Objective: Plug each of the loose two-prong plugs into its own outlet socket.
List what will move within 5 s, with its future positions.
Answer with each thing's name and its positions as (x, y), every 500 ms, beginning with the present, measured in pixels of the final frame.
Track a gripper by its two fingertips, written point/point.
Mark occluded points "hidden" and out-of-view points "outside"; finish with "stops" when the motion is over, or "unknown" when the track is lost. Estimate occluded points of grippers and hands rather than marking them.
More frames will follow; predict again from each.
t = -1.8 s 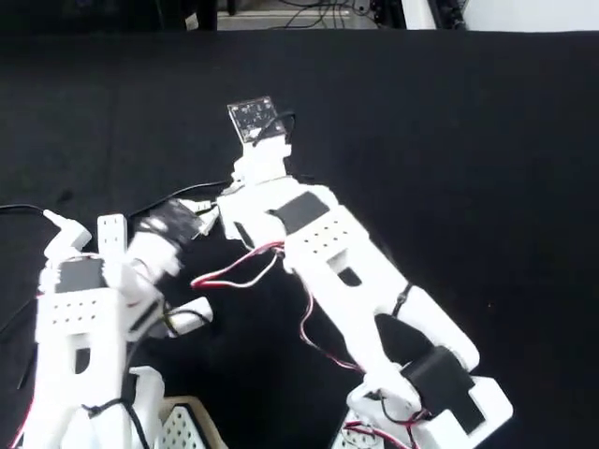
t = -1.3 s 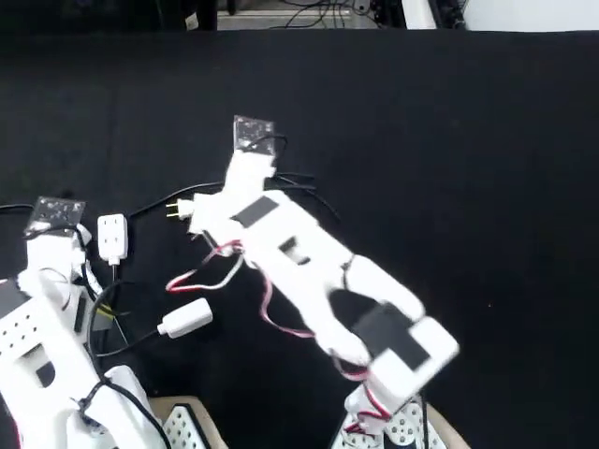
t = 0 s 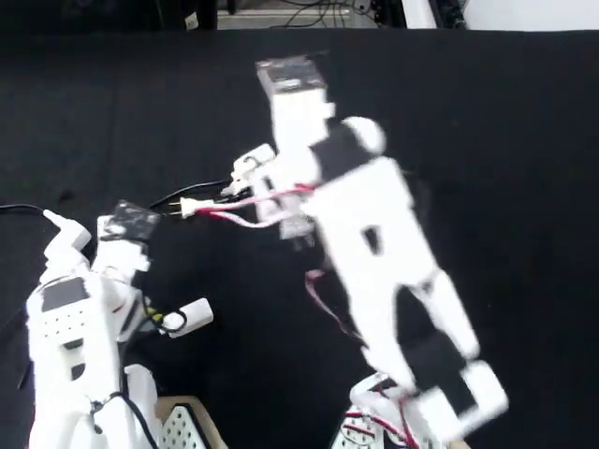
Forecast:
white outlet socket with black cord: (186, 319) (195, 321) (198, 337) (197, 339) (197, 340) (197, 340) (199, 339) (204, 323) (207, 299) stops
white two-prong plug with black cord: (298, 230) (390, 322) (382, 355) (379, 353) (393, 355) (423, 348) (423, 348) (423, 348) (423, 348) (423, 348) (425, 343)
left gripper: (133, 327)/(155, 331) (161, 305)/(192, 316) (178, 309)/(208, 324) (170, 294)/(200, 310) (168, 292)/(194, 313) (187, 320)/(189, 357) (192, 321)/(194, 356) (199, 306)/(200, 336) (198, 273)/(206, 296) (173, 281)/(192, 299) (160, 321)/(180, 338)
right gripper: (288, 225)/(306, 224) (381, 318)/(401, 314) (388, 327)/(412, 323) (390, 311)/(420, 305) (411, 311)/(441, 305) (440, 323)/(468, 320) (440, 326)/(468, 323) (440, 327)/(468, 325) (440, 327)/(468, 326) (428, 332)/(456, 337) (418, 336)/(439, 342)

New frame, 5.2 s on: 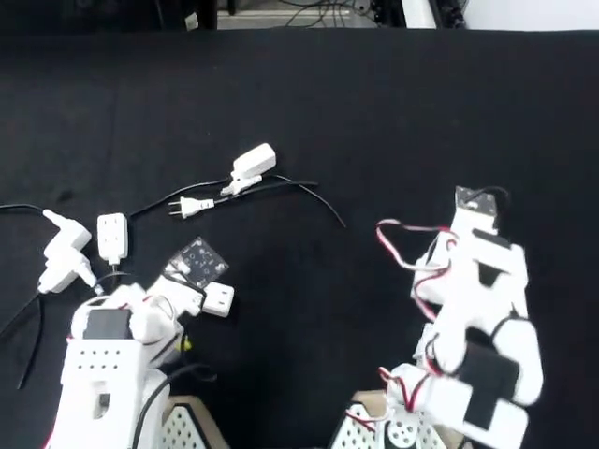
white two-prong plug with black cord: (426, 340) (421, 298) (354, 239) (304, 242) (301, 241) (300, 237) (301, 235) (305, 235) (303, 233) (299, 231) hidden
right gripper: (418, 335)/(435, 340) (415, 293)/(431, 297) (346, 234)/(363, 234) (295, 238)/(312, 234) (292, 237)/(308, 232) (291, 233)/(308, 229) (292, 231)/(309, 226) (296, 231)/(313, 226) (294, 230)/(312, 225) (288, 229)/(308, 223) (284, 230)/(306, 223)

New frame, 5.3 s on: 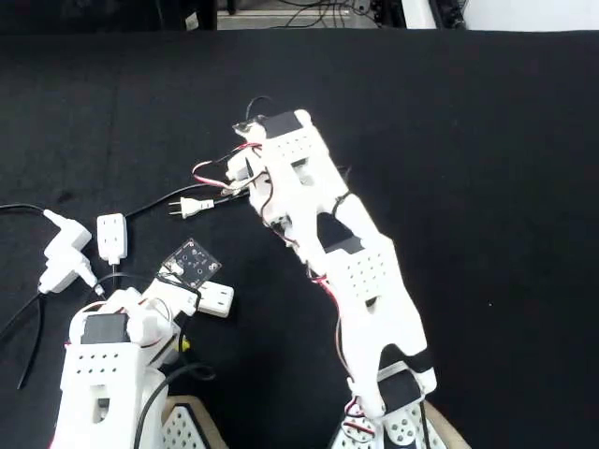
white two-prong plug with black cord: hidden hidden hidden (287, 239) hidden hidden hidden (246, 265) (257, 266) hidden hidden
left gripper: (161, 334)/(183, 352) (161, 334)/(183, 352) (161, 334)/(183, 352) (161, 334)/(183, 352) (161, 332)/(185, 349) (163, 321)/(190, 337) (174, 275)/(207, 291) (184, 230)/(225, 245) (181, 216)/(224, 231) (173, 268)/(201, 290) (185, 288)/(192, 323)
right gripper: (281, 230)/(304, 223) (280, 233)/(301, 225) (280, 235)/(299, 228) (279, 238)/(296, 231) (270, 250)/(285, 242) (260, 261)/(275, 251) (248, 263)/(262, 251) (236, 266)/(250, 250) (241, 269)/(255, 251) (300, 261)/(315, 251) (373, 256)/(389, 252)

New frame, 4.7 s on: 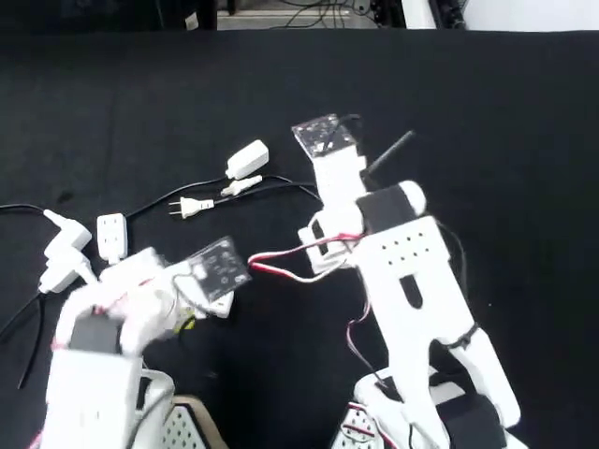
white outlet socket with black cord: (207, 297) (207, 297) (209, 295) (218, 297) (226, 296) stops
left gripper: (170, 299)/(189, 327) (195, 280)/(195, 321) (201, 279)/(202, 314) (208, 283)/(226, 309) (217, 283)/(246, 303) (139, 288)/(170, 299) (145, 304)/(165, 314) (148, 311)/(163, 320) stops
right gripper: (334, 255)/(350, 250) (399, 256)/(416, 254) (399, 256)/(416, 254) (399, 256)/(416, 254) (396, 256)/(413, 254) (298, 283)/(314, 276) (259, 288)/(275, 282) (241, 289)/(257, 284) (236, 289)/(252, 283) stops

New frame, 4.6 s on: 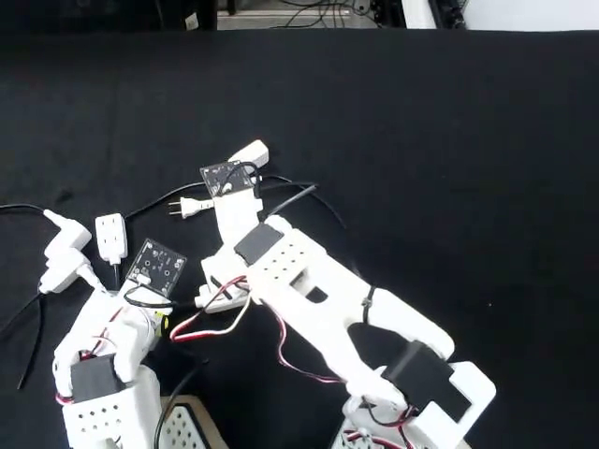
white outlet socket with black cord: (222, 296) (227, 297) (232, 299) (234, 299) (234, 299) (234, 299) hidden hidden (110, 262) hidden hidden
white two-prong plug with black cord: hidden hidden hidden (253, 286) (252, 287) (252, 287) hidden hidden (157, 245) hidden hidden
white outlet socket with black cord: (247, 160) (247, 160) (247, 160) (247, 160) (247, 160) (247, 160) (247, 159) (247, 158) (247, 158) (244, 155) (238, 150)
left gripper: (148, 311)/(164, 320) (149, 312)/(164, 321) (149, 313)/(165, 323) (164, 308)/(191, 326) (207, 290)/(236, 317) (223, 285)/(245, 318) (156, 264)/(182, 284) (84, 252)/(115, 259) (62, 236)/(105, 237) (94, 204)/(139, 207) (149, 173)/(184, 184)
right gripper: (229, 288)/(245, 283) (234, 290)/(250, 283) (238, 291)/(255, 283) (259, 289)/(283, 276) (371, 282)/(407, 275) (408, 269)/(445, 268) (407, 270)/(444, 270) stops

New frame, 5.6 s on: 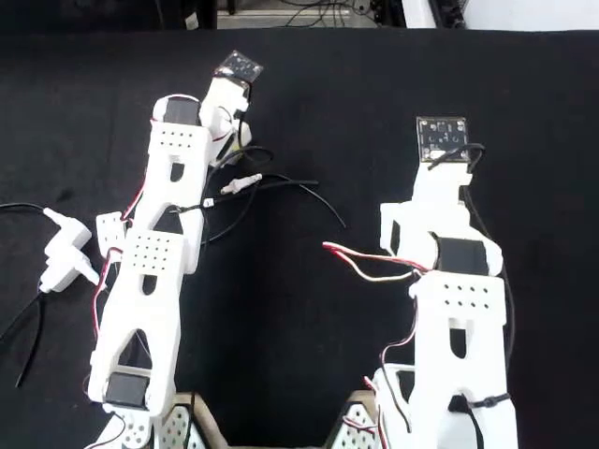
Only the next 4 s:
white outlet socket with black cord: (231, 143) hidden hidden hidden hidden (228, 326) (240, 303) stops
left gripper: (215, 136)/(238, 155) (190, 119)/(211, 138) (172, 168)/(194, 183) (180, 238)/(203, 254) (198, 289)/(224, 311) (212, 323)/(240, 349) (154, 281)/(202, 296) (101, 273)/(135, 275) (95, 285)/(126, 285)
right gripper: (404, 273)/(442, 273) (404, 273)/(442, 273) (404, 273)/(442, 273) (404, 273)/(442, 273) (404, 273)/(442, 273) (404, 273)/(442, 273) (388, 271)/(428, 269) (285, 281)/(323, 273) (227, 211)/(261, 230)

